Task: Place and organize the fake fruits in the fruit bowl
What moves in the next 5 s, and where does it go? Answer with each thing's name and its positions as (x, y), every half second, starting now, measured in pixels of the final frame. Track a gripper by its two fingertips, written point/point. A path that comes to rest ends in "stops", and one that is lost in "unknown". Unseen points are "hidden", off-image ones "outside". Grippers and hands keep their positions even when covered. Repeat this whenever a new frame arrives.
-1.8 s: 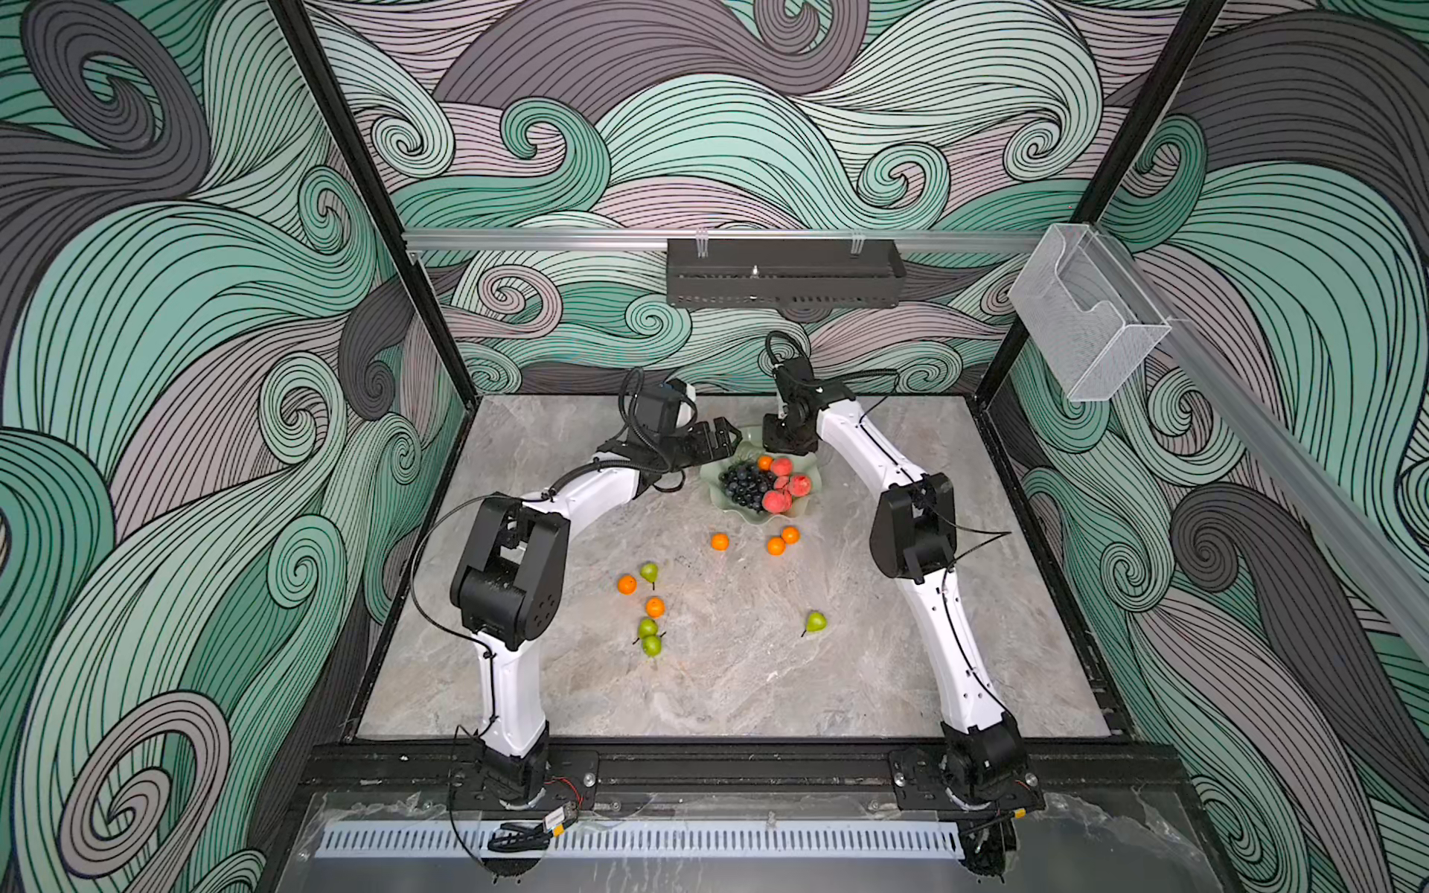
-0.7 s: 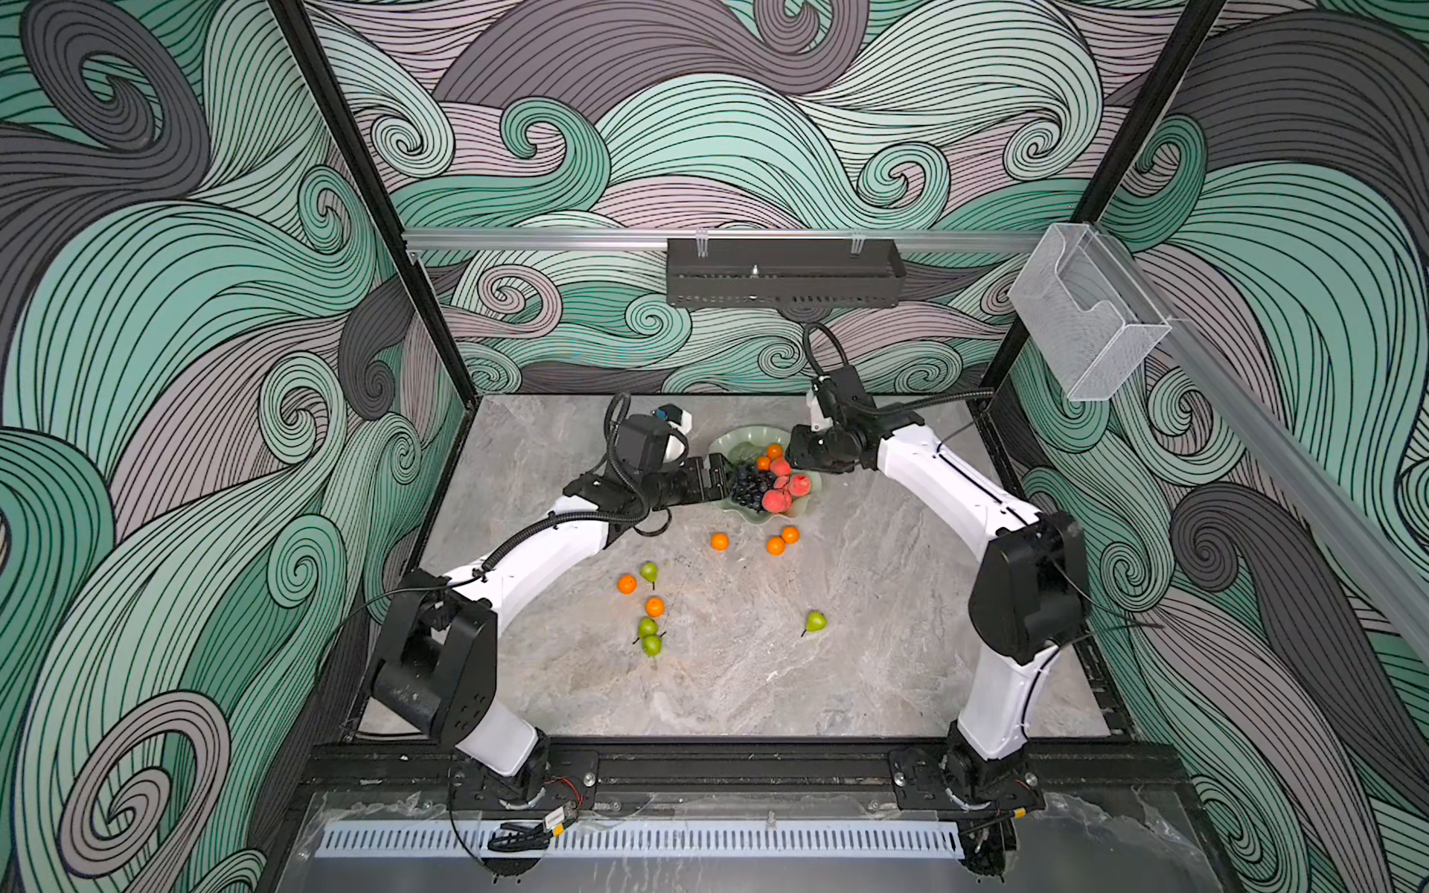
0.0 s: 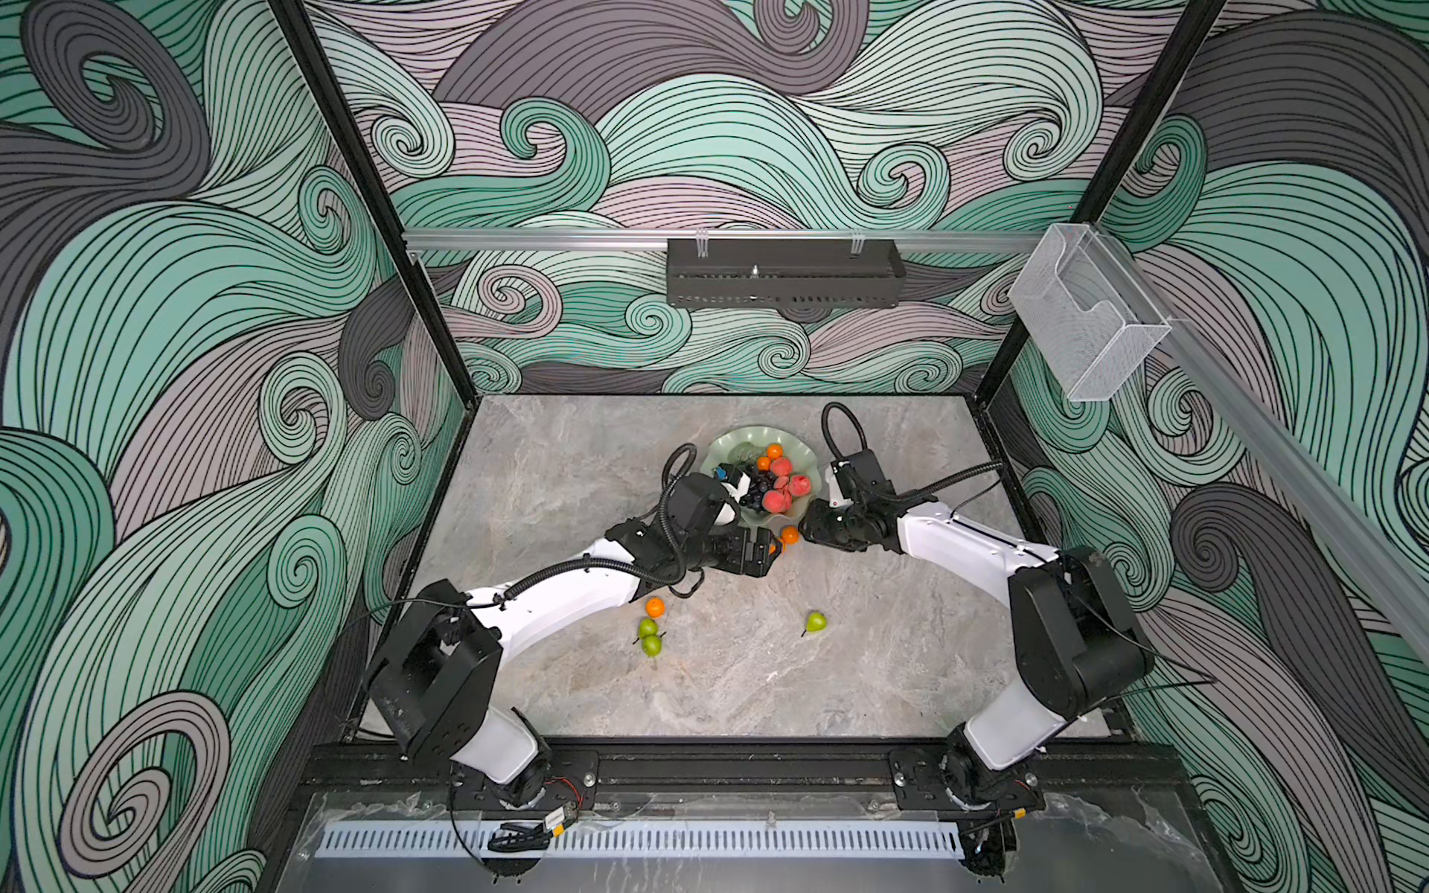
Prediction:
robot's left gripper: (732, 538)/(781, 549) (732, 541)/(780, 555) (731, 542)/(780, 555) (731, 542)/(780, 556) (732, 540)/(781, 554) (746, 512)/(796, 524) (732, 476)/(781, 480) (722, 449)/(768, 448) stops
robot's right gripper: (799, 528)/(818, 533) (785, 531)/(804, 537) (779, 525)/(798, 531) (779, 529)/(798, 535) (781, 531)/(797, 536) (801, 521)/(818, 525) (797, 479)/(813, 483) (780, 453)/(796, 455) (773, 436)/(787, 439) stops

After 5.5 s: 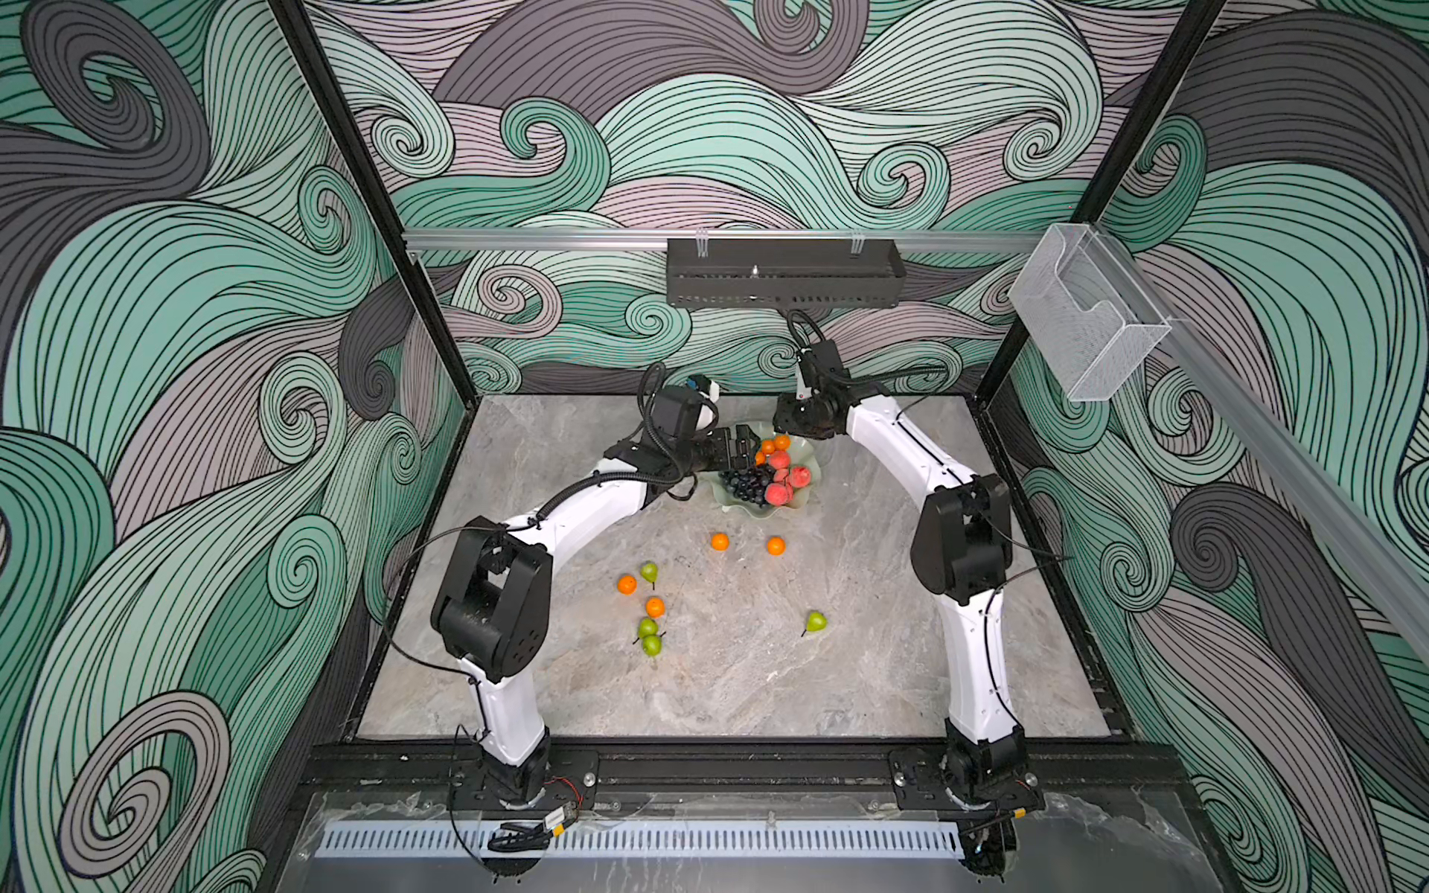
robot's left gripper: (714, 446)/(761, 443) (710, 509)/(760, 513) (719, 555)/(769, 560) (718, 553)/(768, 557) (717, 553)/(767, 557) (716, 554)/(766, 558) (715, 555)/(765, 559) (713, 554)/(763, 558) (713, 539)/(765, 544) (712, 491)/(764, 491) (700, 457)/(748, 451)
robot's right gripper: (775, 421)/(799, 425) (797, 473)/(820, 479) (783, 533)/(806, 539) (766, 536)/(789, 541) (761, 540)/(782, 545) (761, 544)/(782, 548) (762, 546)/(781, 549) (763, 545)/(781, 548) (783, 541)/(800, 543) (787, 496)/(804, 498) (780, 444)/(796, 447)

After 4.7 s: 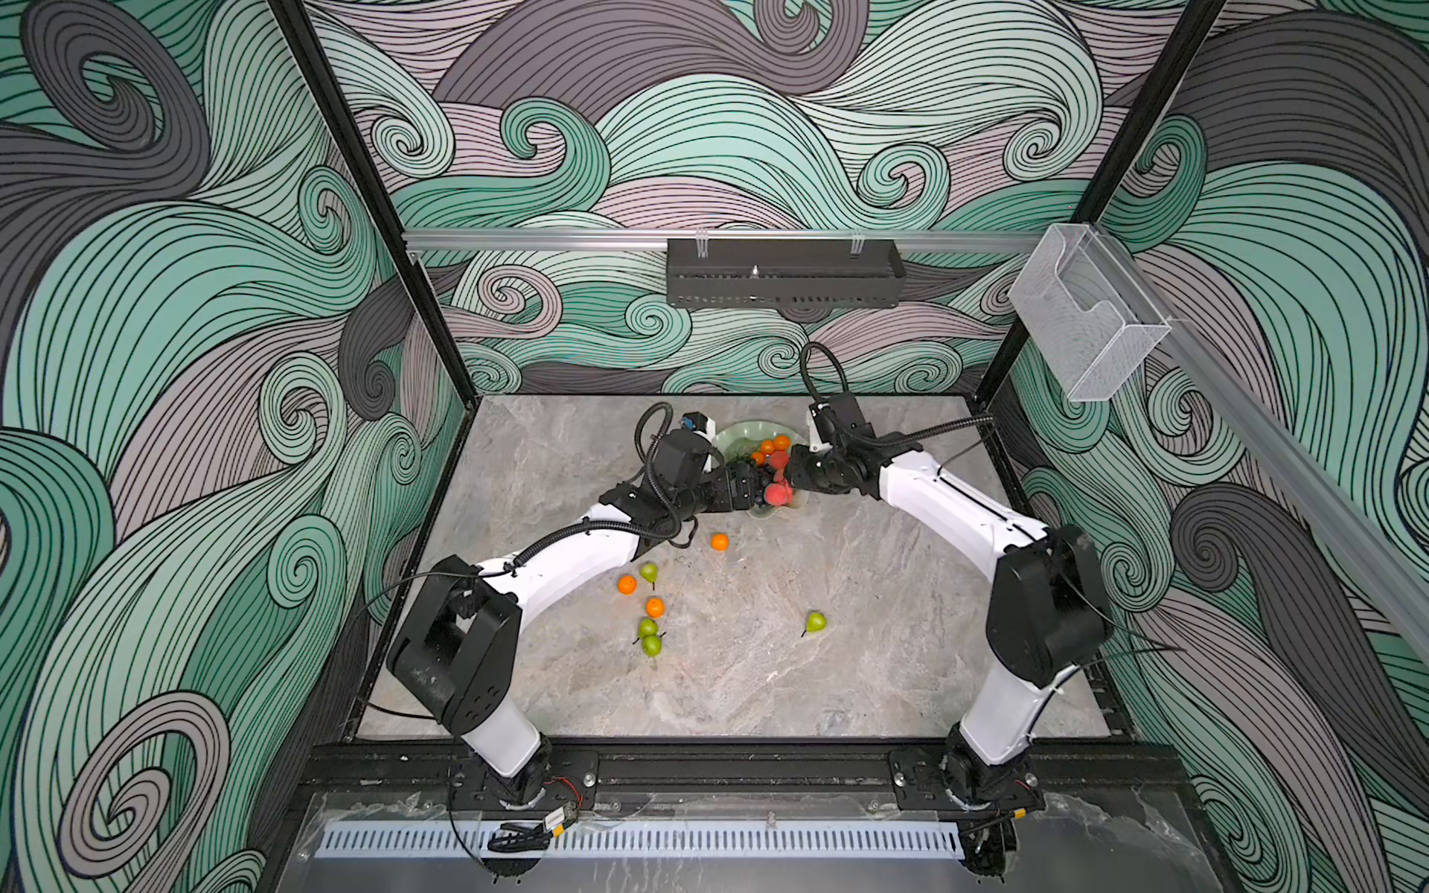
robot's left gripper: (705, 479)/(756, 477) (701, 450)/(748, 443) (702, 445)/(747, 438) (701, 445)/(745, 438) (700, 445)/(744, 437) (692, 449)/(737, 440) (655, 510)/(703, 499) (653, 561)/(700, 552) (653, 561)/(699, 549) (642, 567)/(688, 549) (642, 567)/(688, 550)
robot's right gripper: (786, 472)/(802, 475) (772, 430)/(788, 432) (760, 418)/(774, 418) (758, 424)/(774, 423) (756, 423)/(776, 422) (760, 412)/(782, 413) (745, 479)/(768, 478) (716, 524)/(740, 521) (712, 536)/(735, 532) stops

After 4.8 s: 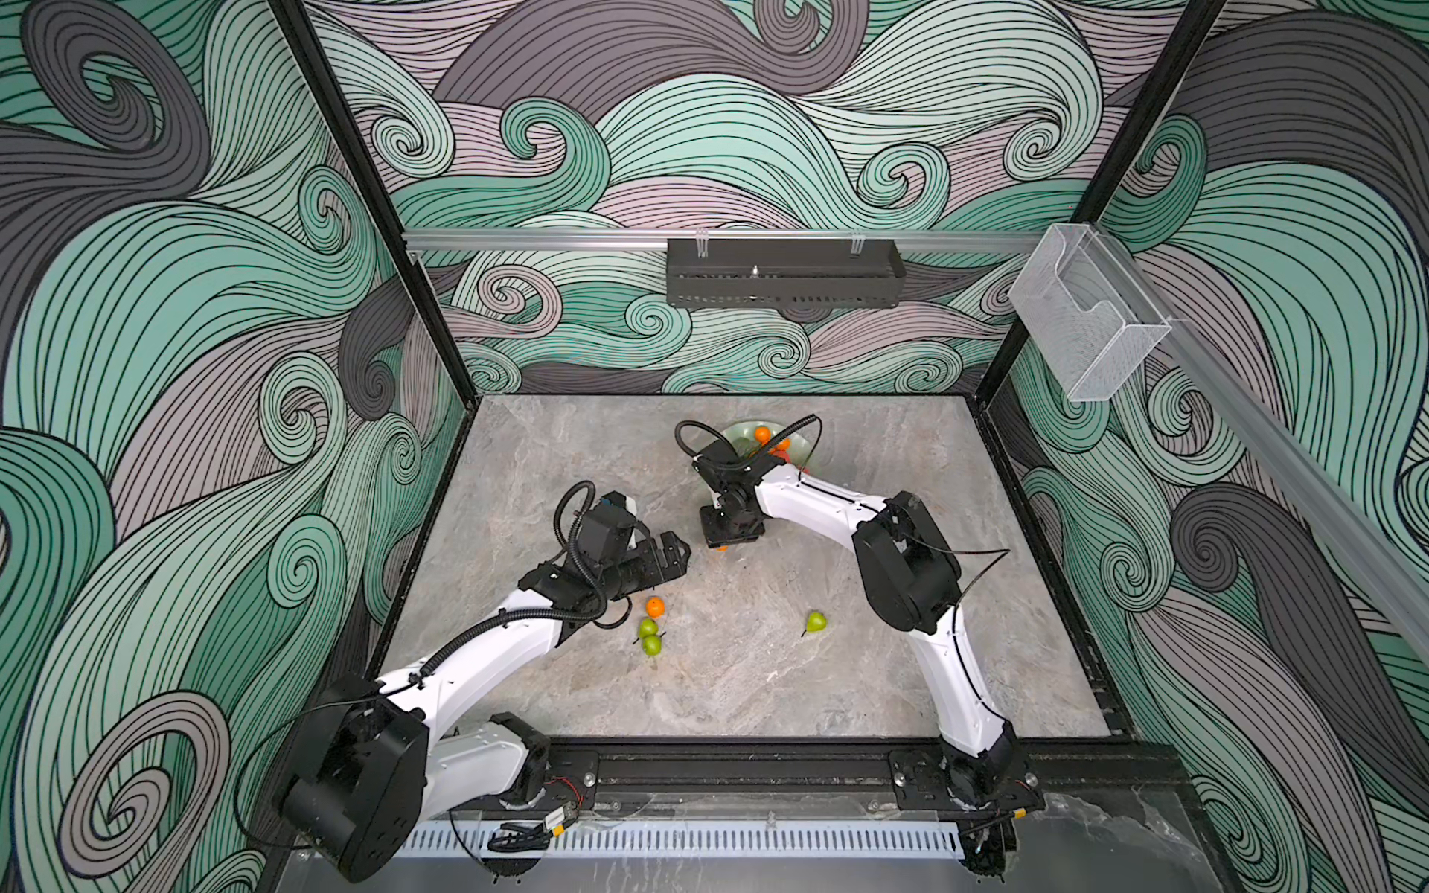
small orange fruit: (719, 540) hidden hidden hidden hidden hidden hidden hidden (797, 455) hidden (797, 455)
robot's left gripper: (642, 567)/(688, 549) (641, 568)/(688, 551) (656, 559)/(702, 547) (699, 517)/(742, 507) (738, 473)/(782, 468) (744, 458)/(786, 454) (737, 454)/(780, 449) (735, 453)/(777, 447) (728, 458)/(772, 452) (676, 500)/(725, 492) (613, 578)/(664, 565)
robot's right gripper: (710, 542)/(731, 538) (712, 546)/(730, 543) (712, 546)/(728, 544) (766, 494)/(781, 497) (791, 450)/(806, 454) (788, 442)/(802, 445) (789, 441)/(803, 443) (787, 439)/(805, 442) (785, 436)/(807, 440) (755, 472)/(780, 472) (704, 554)/(731, 549)

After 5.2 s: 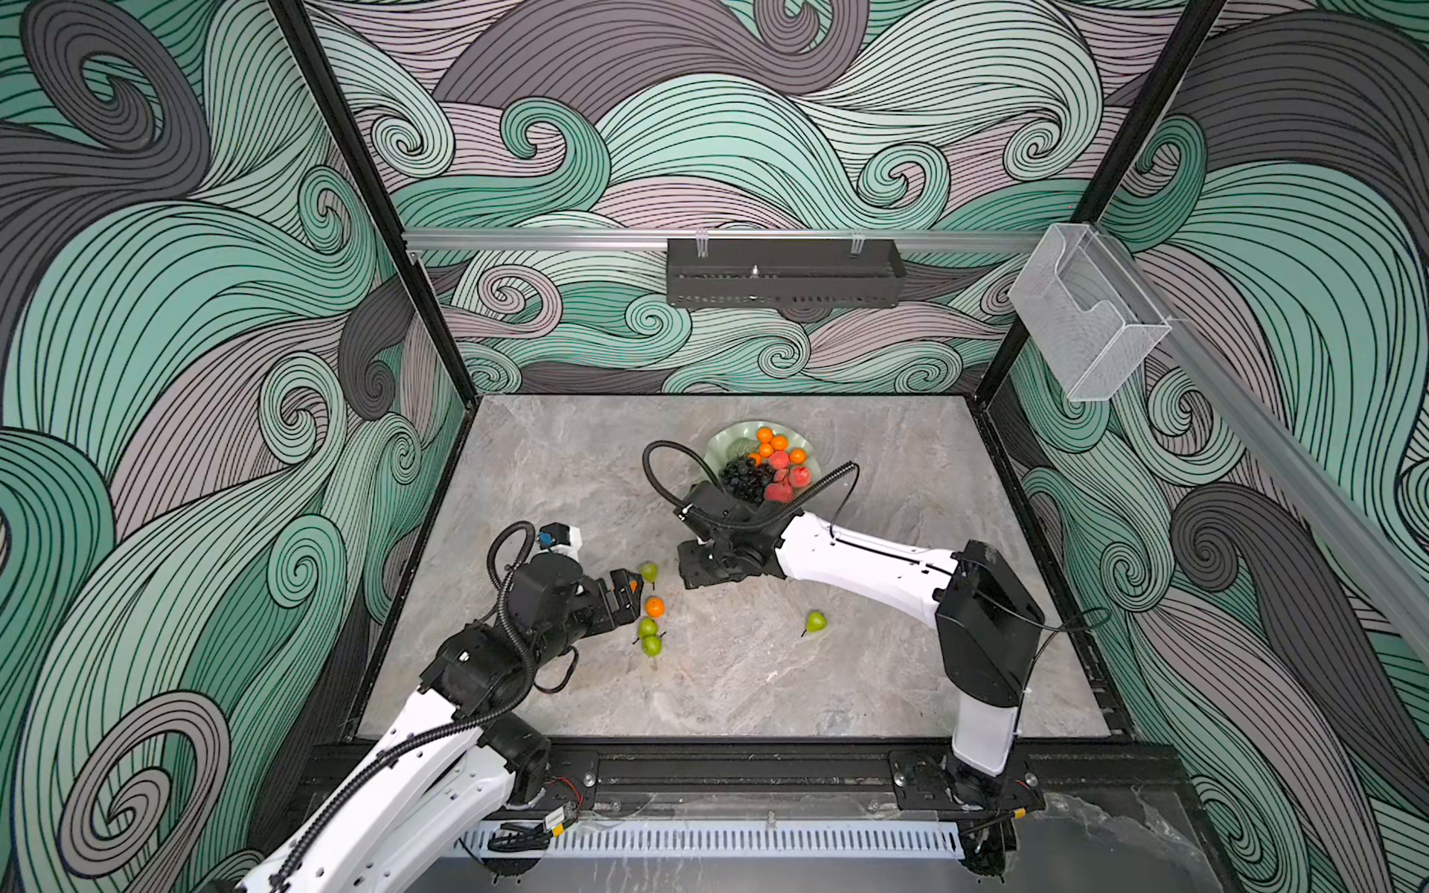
small orange fruit: (654, 605) hidden hidden hidden hidden hidden hidden hidden hidden hidden (754, 451)
robot's left gripper: (588, 595)/(641, 579) (559, 619)/(613, 598) (560, 619)/(614, 599) (561, 618)/(616, 599) (565, 613)/(620, 595) (596, 594)/(650, 581) (655, 561)/(705, 551) (699, 509)/(747, 501) (711, 476)/(758, 467) (695, 452)/(739, 439) (694, 446)/(736, 432)
robot's right gripper: (682, 571)/(710, 566) (649, 594)/(675, 590) (642, 604)/(667, 600) (647, 610)/(666, 607) (649, 610)/(665, 607) (701, 596)/(716, 595) (763, 576)/(777, 578) (787, 522)/(801, 526) (770, 471)/(783, 474) (757, 445)/(770, 448) (747, 443)/(759, 445)

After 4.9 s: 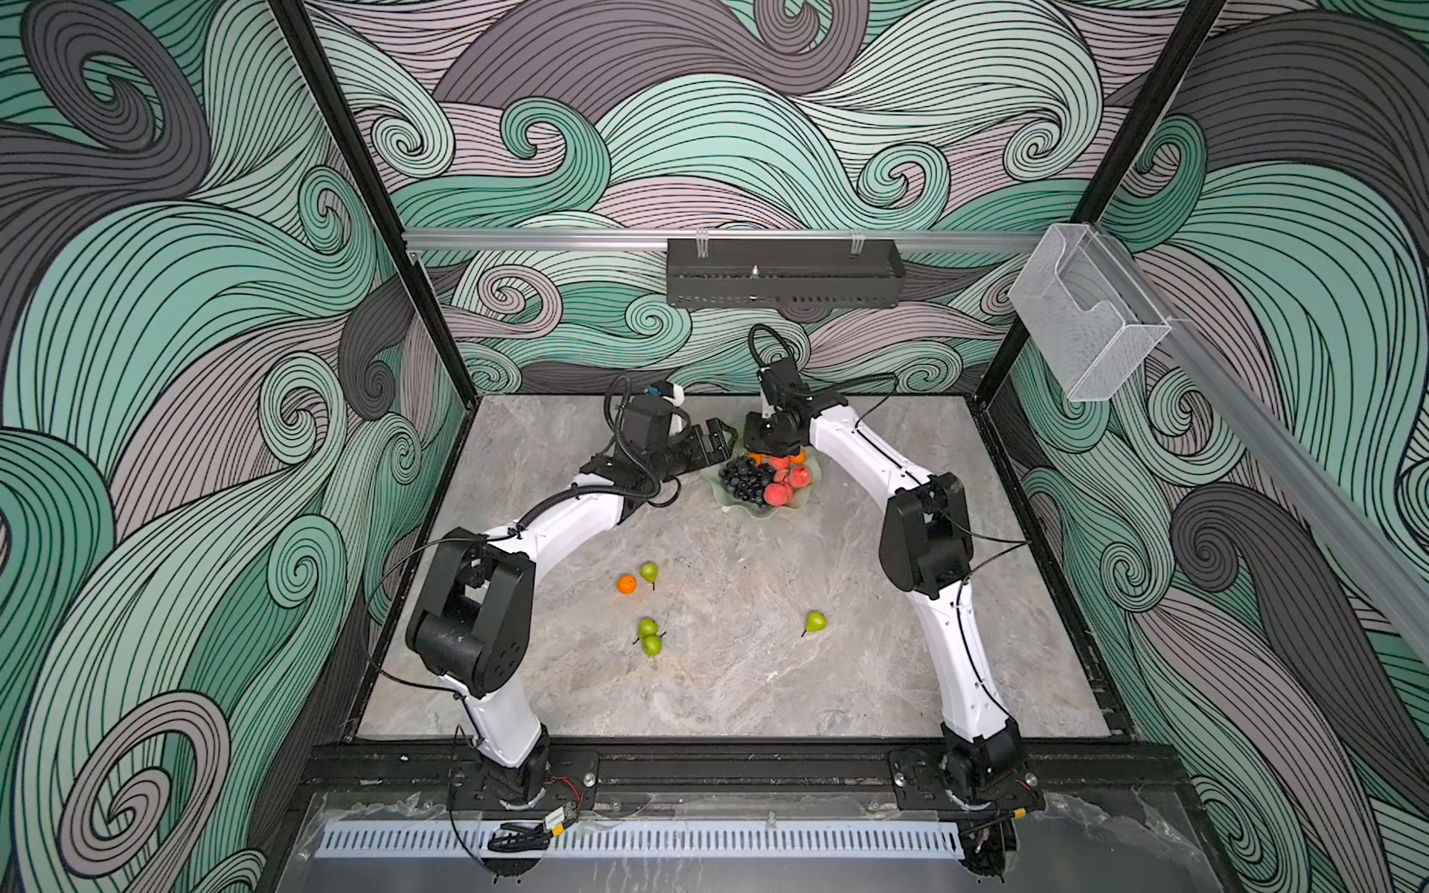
robot's left gripper: (693, 446)/(735, 432) (691, 445)/(732, 430) (690, 448)/(732, 433) (678, 462)/(723, 447) (652, 528)/(698, 514) (603, 583)/(650, 563) (551, 600)/(604, 570) (535, 603)/(583, 564) (534, 608)/(577, 565) (547, 604)/(584, 560) (549, 606)/(583, 561)
robot's right gripper: (748, 443)/(761, 445) (746, 443)/(758, 445) (744, 440)/(761, 443) (745, 427)/(764, 431) (727, 489)/(747, 489) (672, 555)/(694, 554) (628, 587)/(650, 585) (616, 583)/(638, 581) stops

